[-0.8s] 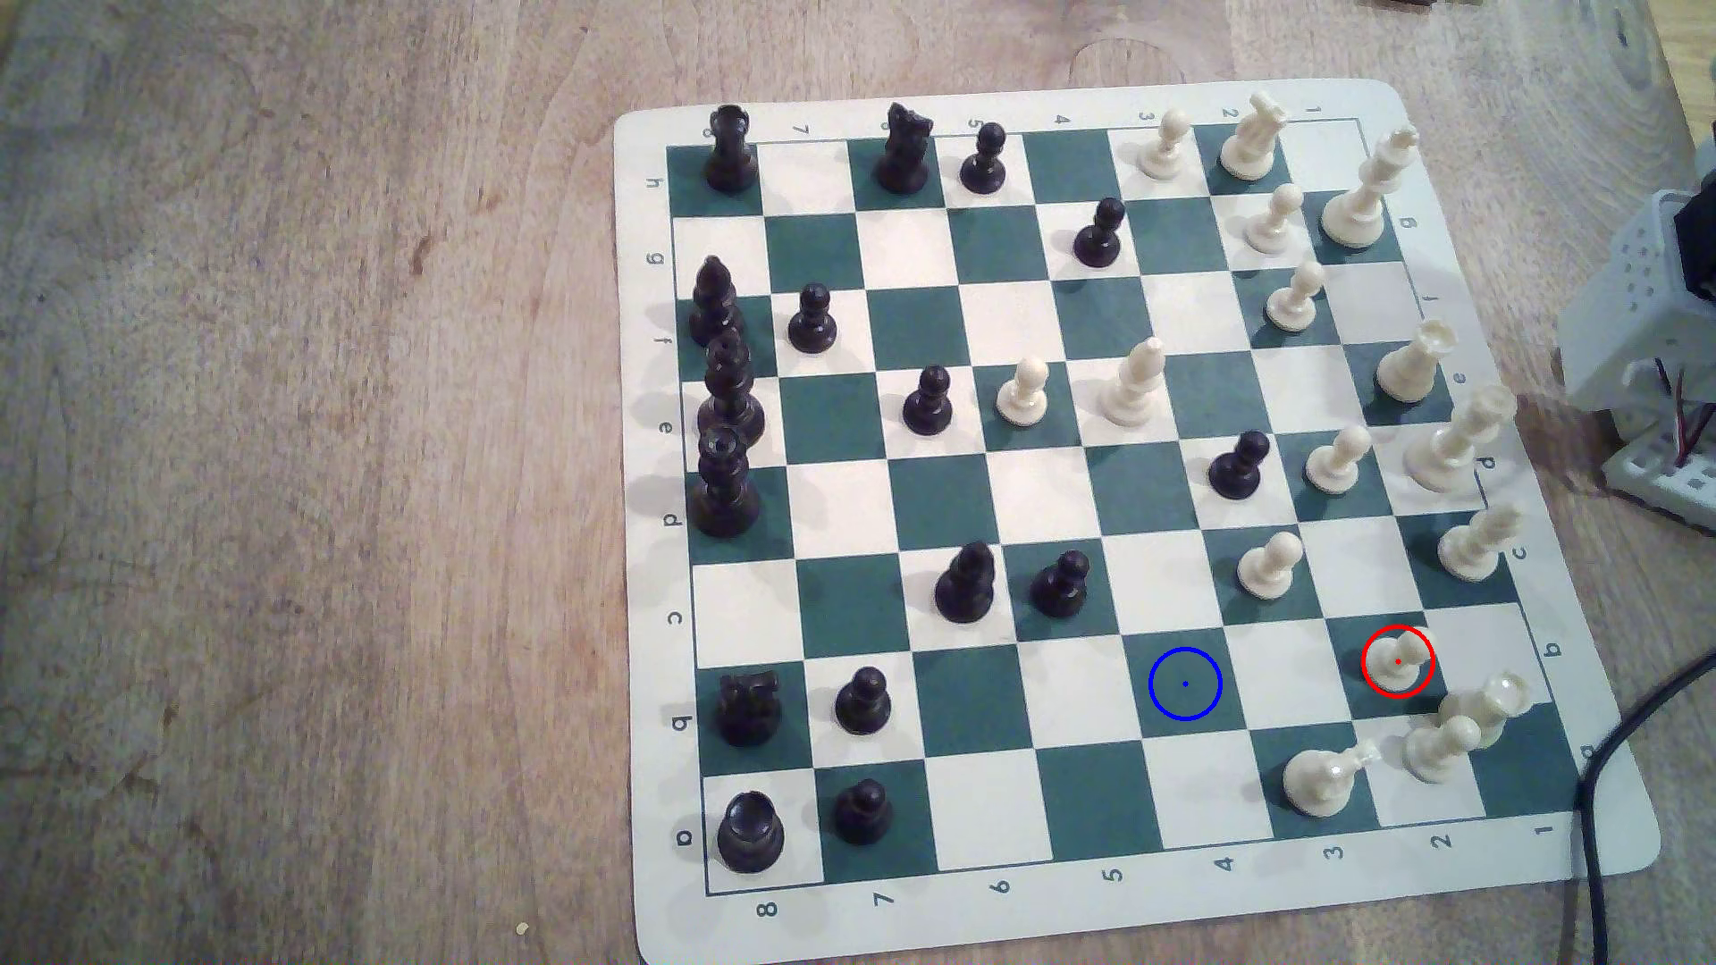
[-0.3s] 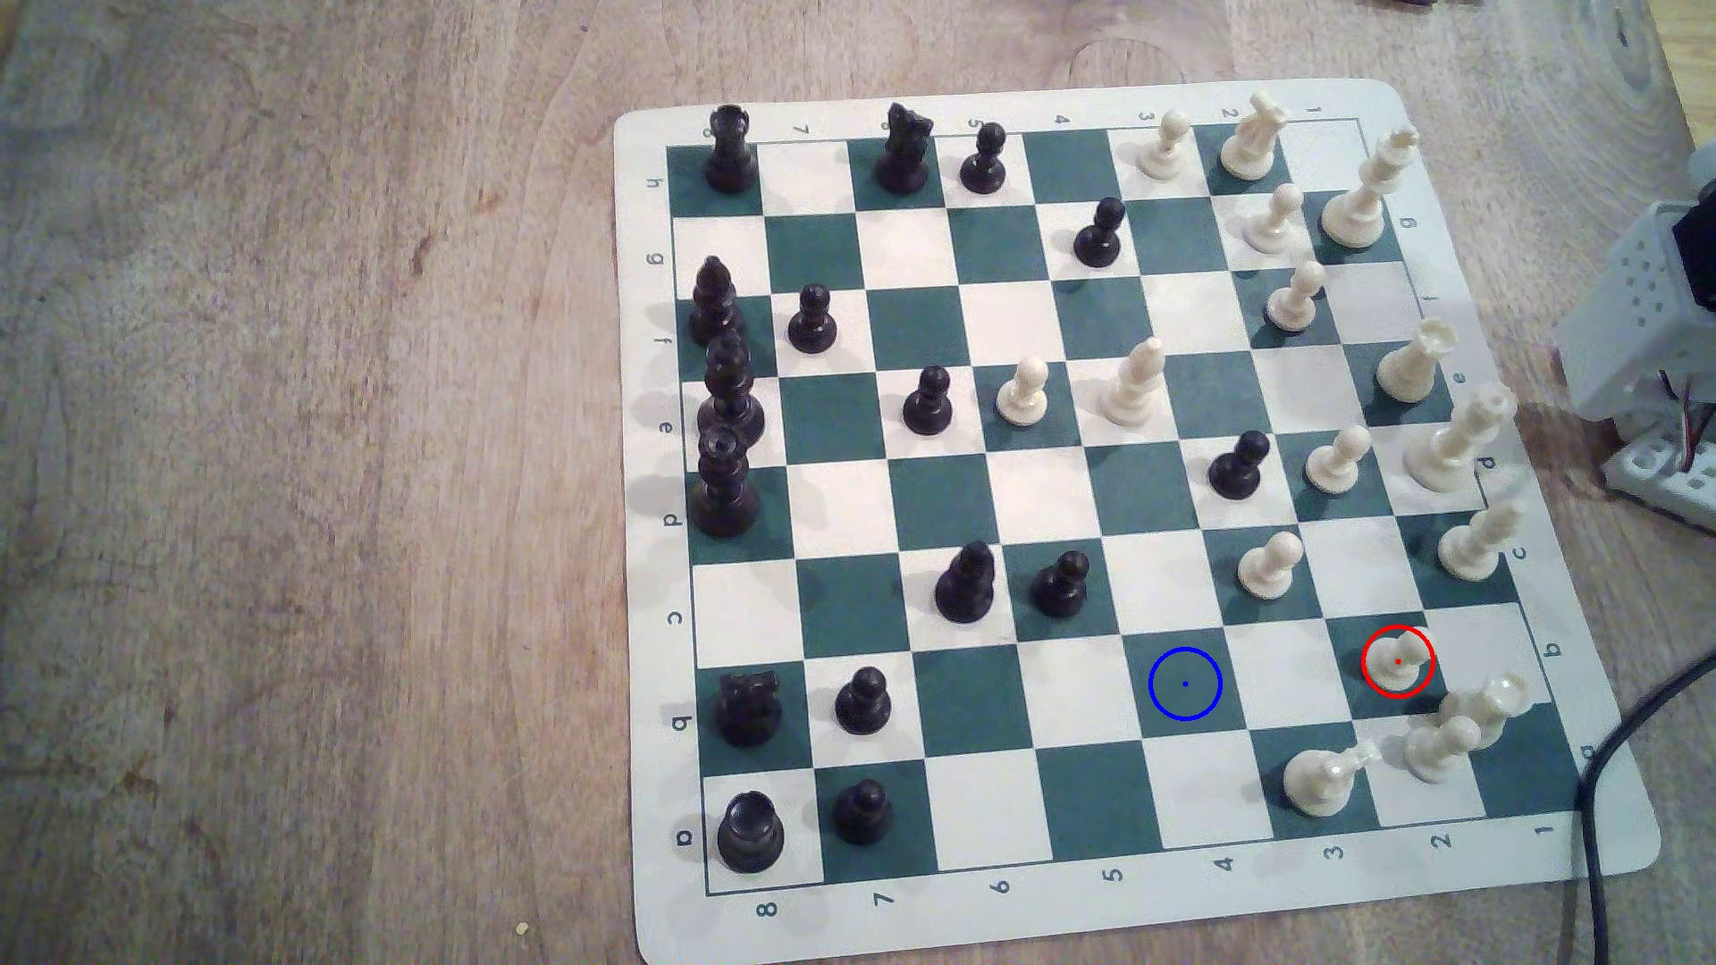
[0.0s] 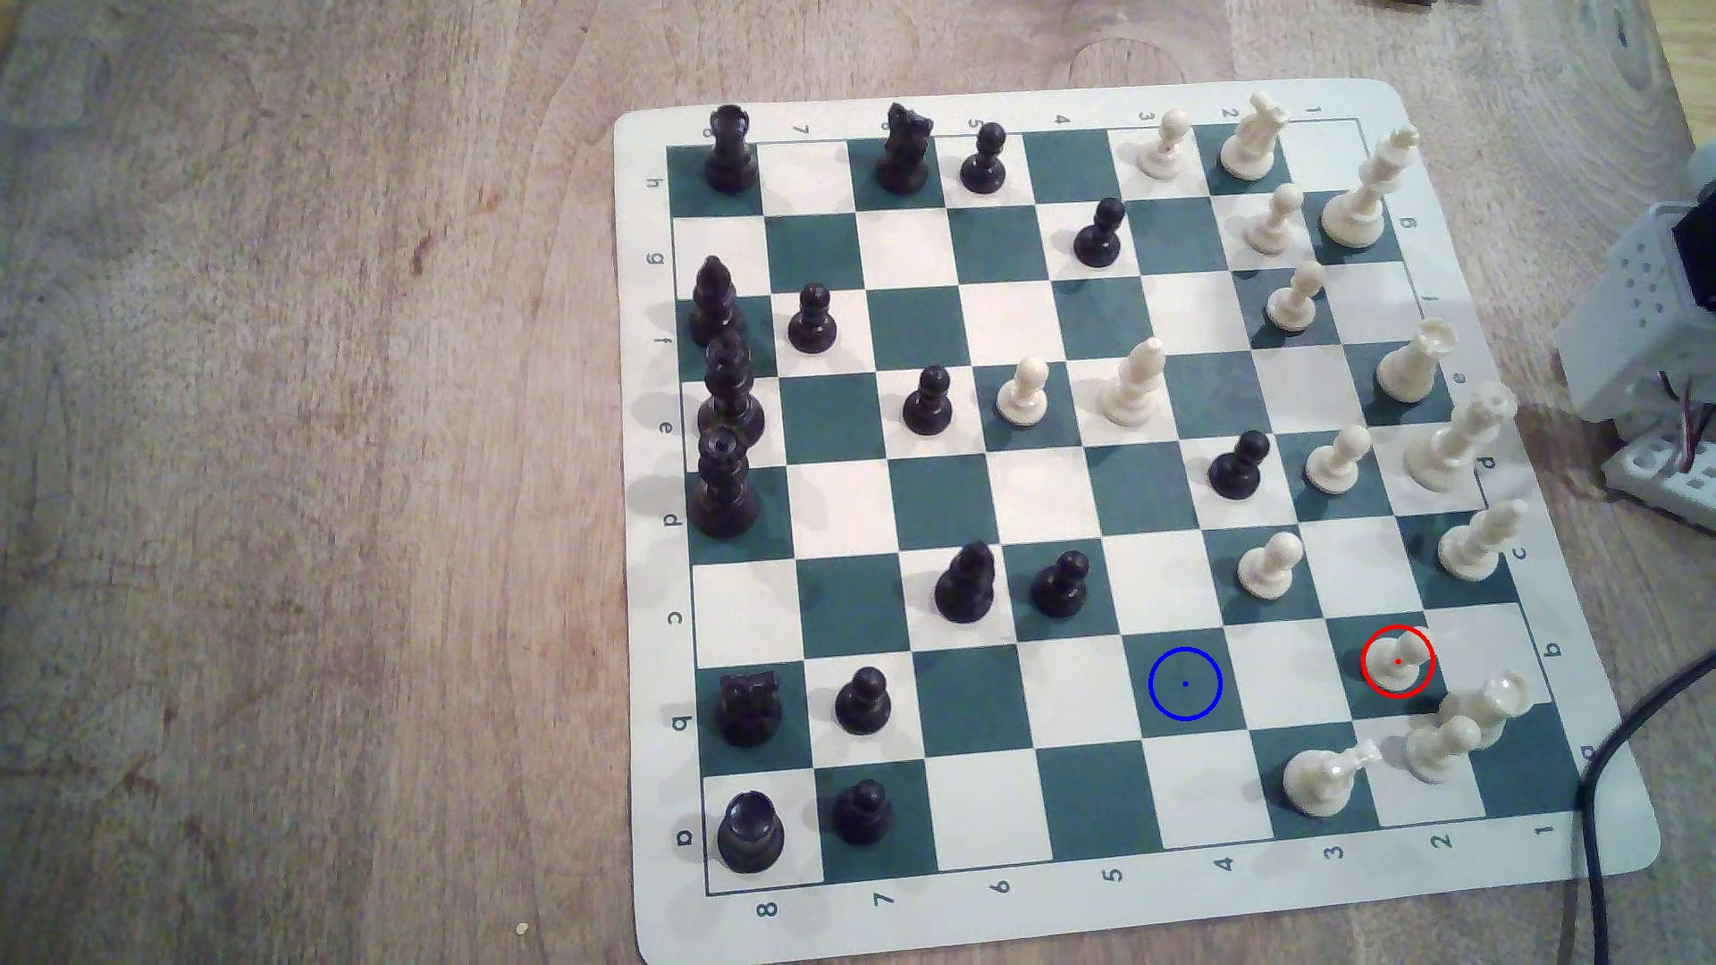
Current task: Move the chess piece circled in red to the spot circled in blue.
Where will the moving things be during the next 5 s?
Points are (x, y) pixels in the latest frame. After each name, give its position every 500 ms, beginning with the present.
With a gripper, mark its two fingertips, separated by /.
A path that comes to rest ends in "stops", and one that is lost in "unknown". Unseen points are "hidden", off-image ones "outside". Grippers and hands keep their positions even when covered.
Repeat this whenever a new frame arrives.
white pawn: (1397, 659) (1397, 659) (1397, 659) (1397, 659) (1397, 659) (1397, 659) (1397, 659) (1397, 659) (1397, 659) (1397, 659) (1400, 617)
gripper: outside outside (1544, 125)/(1544, 125) (1498, 405)/(1498, 404) (1468, 563)/(1466, 557) (1461, 619)/(1452, 580) (1425, 654)/(1413, 598) (1418, 671)/(1408, 621) (1414, 683)/(1405, 641) (1412, 685)/(1408, 668) (1416, 630)/(1412, 614)

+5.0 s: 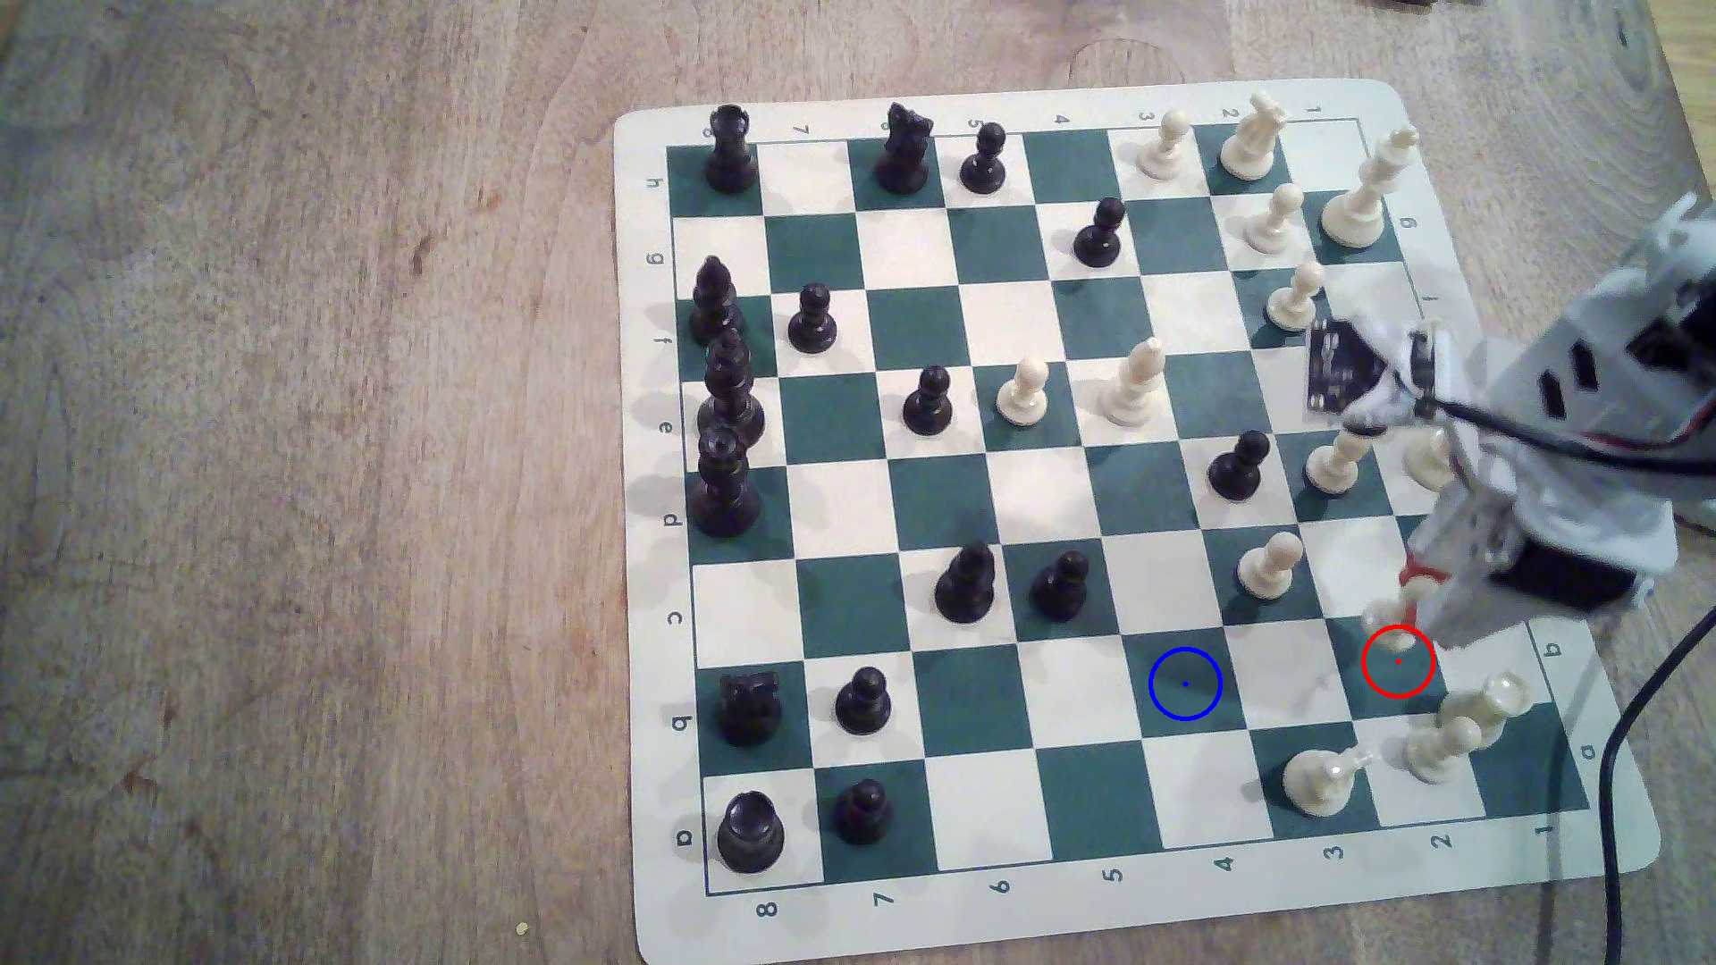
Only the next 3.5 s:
white pawn: (1400, 617) (1373, 619) (1288, 630) (1206, 645) (1194, 664) (1195, 674) stops
gripper: (1416, 630)/(1412, 614) (1404, 633)/(1398, 616) (1303, 647)/(1298, 629) (1222, 649)/(1219, 632) (1208, 672)/(1206, 655) (1218, 685)/(1215, 668) (1214, 688)/(1211, 671) (1224, 683)/(1216, 646)

